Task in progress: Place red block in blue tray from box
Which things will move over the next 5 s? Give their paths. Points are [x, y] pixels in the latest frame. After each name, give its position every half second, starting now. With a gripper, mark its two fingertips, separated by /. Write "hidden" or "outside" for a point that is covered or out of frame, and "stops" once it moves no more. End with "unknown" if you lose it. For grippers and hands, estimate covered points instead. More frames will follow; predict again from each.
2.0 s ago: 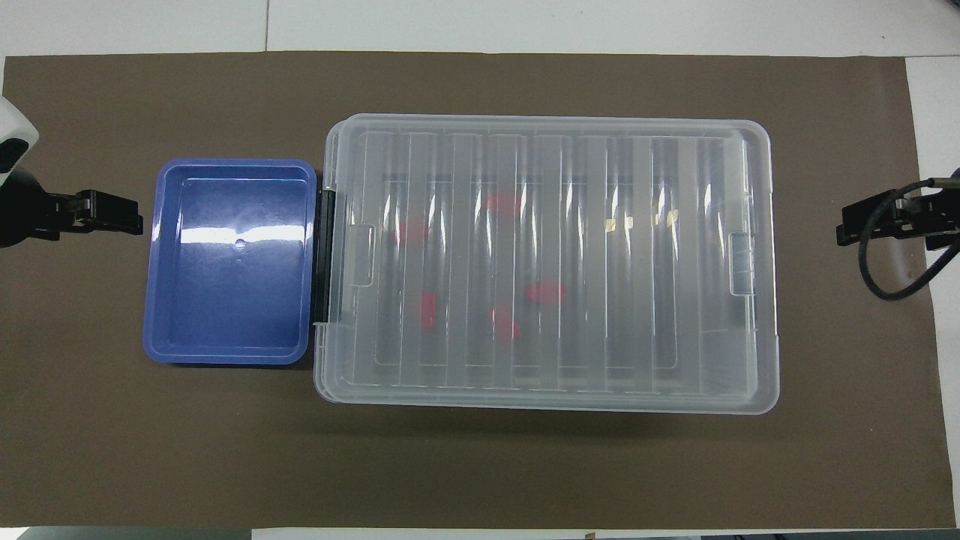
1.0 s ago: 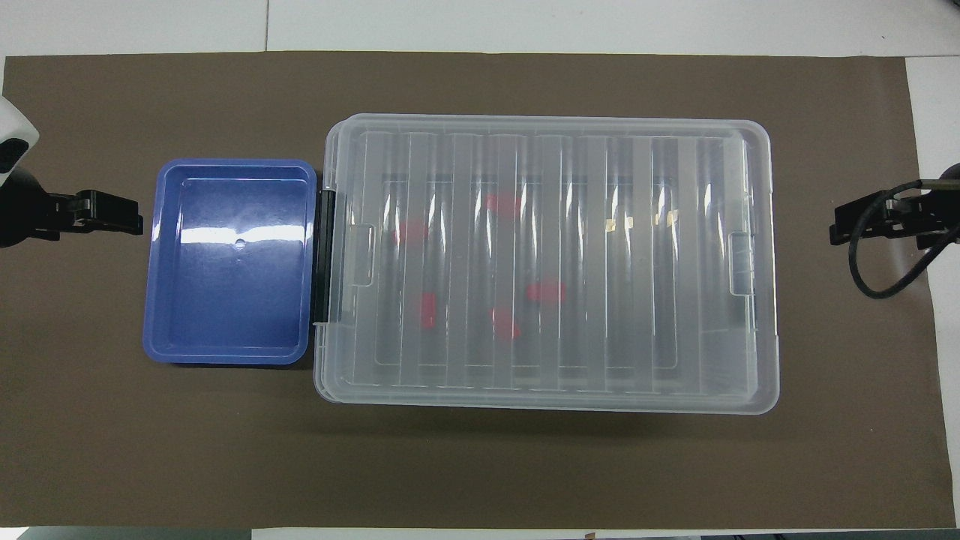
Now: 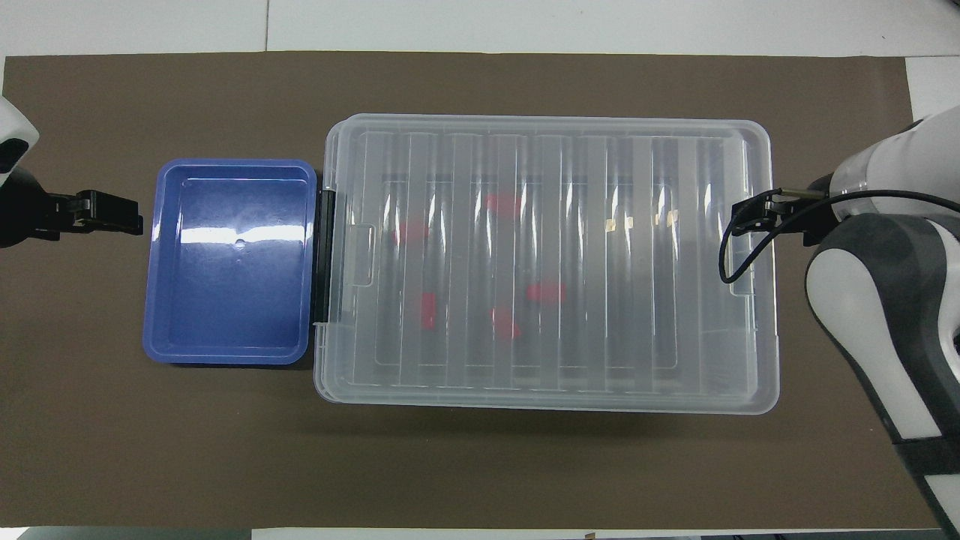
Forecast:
clear plastic box lid: [549, 262] [549, 262] [554, 262] [583, 263] [617, 264] [641, 264] [656, 264] [672, 264] [685, 264] [692, 265] [697, 266]
robot's left gripper: [130, 222]/[51, 228] [130, 222]/[51, 228] [130, 222]/[51, 229] [130, 222]/[51, 229] [130, 222]/[51, 229] [130, 222]/[51, 229] [135, 223]/[56, 228] [163, 225]/[84, 227] [277, 226]/[201, 234] [383, 248]/[314, 258] [435, 269]/[377, 279]
robot's right gripper: [805, 237]/[739, 227] [796, 254]/[733, 245] [814, 265]/[751, 257] [853, 264]/[790, 259] [885, 263]/[823, 260] [914, 263]/[851, 261] [932, 267]/[869, 265] [946, 270]/[882, 269] outside/[896, 269] outside/[903, 271] outside/[906, 272]

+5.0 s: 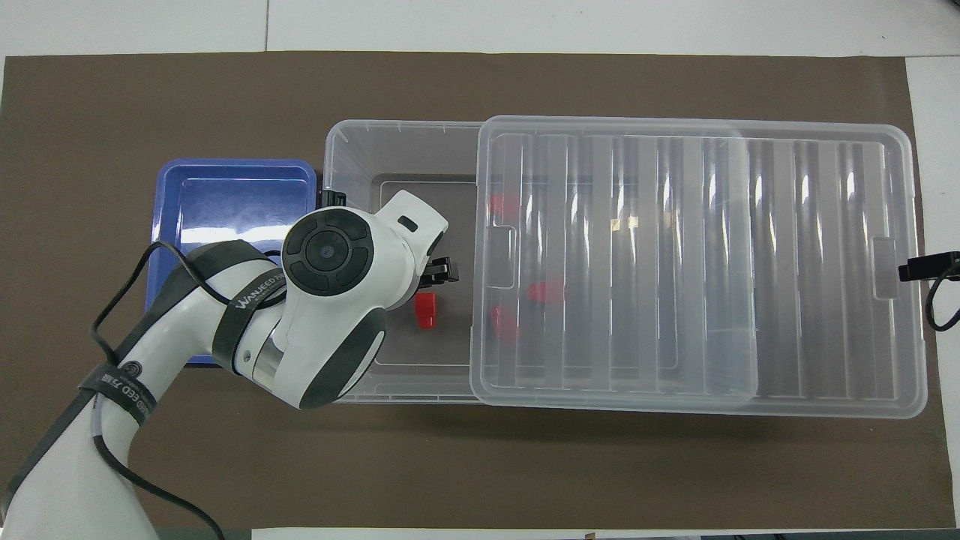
red block: [426, 310] [426, 310] [426, 310] [426, 311] [420, 314] [397, 313] [343, 296] [265, 268] [214, 250] [228, 257] [234, 253]
robot's left gripper: [435, 271]/[378, 280] [434, 290]/[383, 297] [444, 297]/[400, 303] [433, 299]/[414, 302] [423, 303]/[403, 307] [405, 301]/[383, 306] [359, 282]/[335, 288] [256, 245]/[231, 249] [218, 236]/[197, 237] [235, 248]/[216, 249] [245, 245]/[215, 246]
robot's right gripper: outside/[907, 272] outside/[911, 255] outside/[895, 249] [958, 239]/[884, 250] [934, 231]/[857, 242] [925, 229]/[849, 241] [939, 228]/[861, 239] outside/[958, 248] outside [936, 270]/[936, 270] [899, 261]/[898, 261]

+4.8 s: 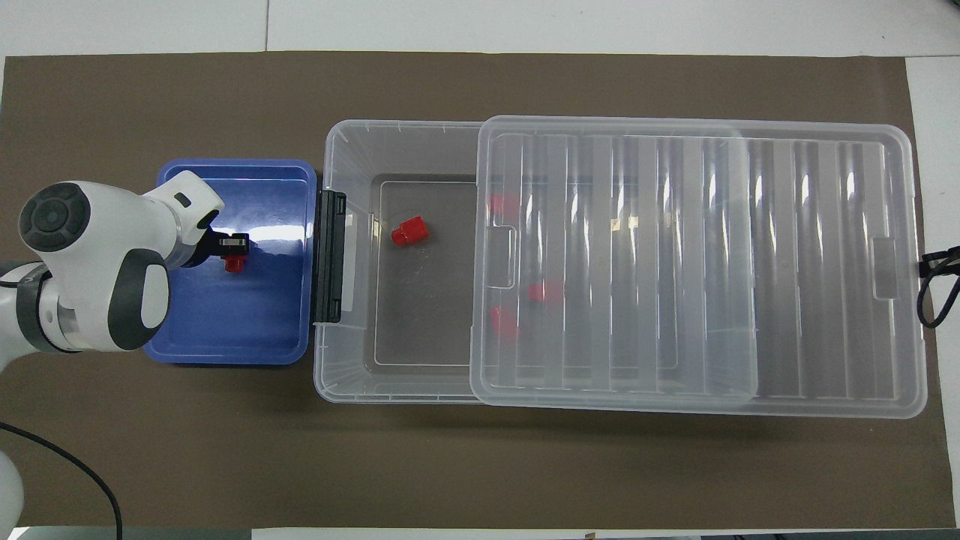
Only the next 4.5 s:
clear plastic box lid: [698, 266] [659, 263] [596, 261] [571, 261] [559, 261] stops
robot's left gripper: [240, 243]/[221, 244] [242, 244]/[187, 246] [202, 216]/[137, 225] [172, 208]/[100, 221] [151, 226]/[75, 240] [141, 225]/[65, 241] [119, 209]/[41, 227] [128, 205]/[51, 221] stops
robot's right gripper: [913, 264]/[913, 265] [872, 255]/[872, 255] [816, 251]/[816, 251] [791, 252]/[790, 252] [780, 253]/[779, 253] [780, 254]/[779, 254] [829, 246]/[828, 246] [908, 253]/[872, 251] [939, 245]/[856, 240] [928, 239]/[846, 235]

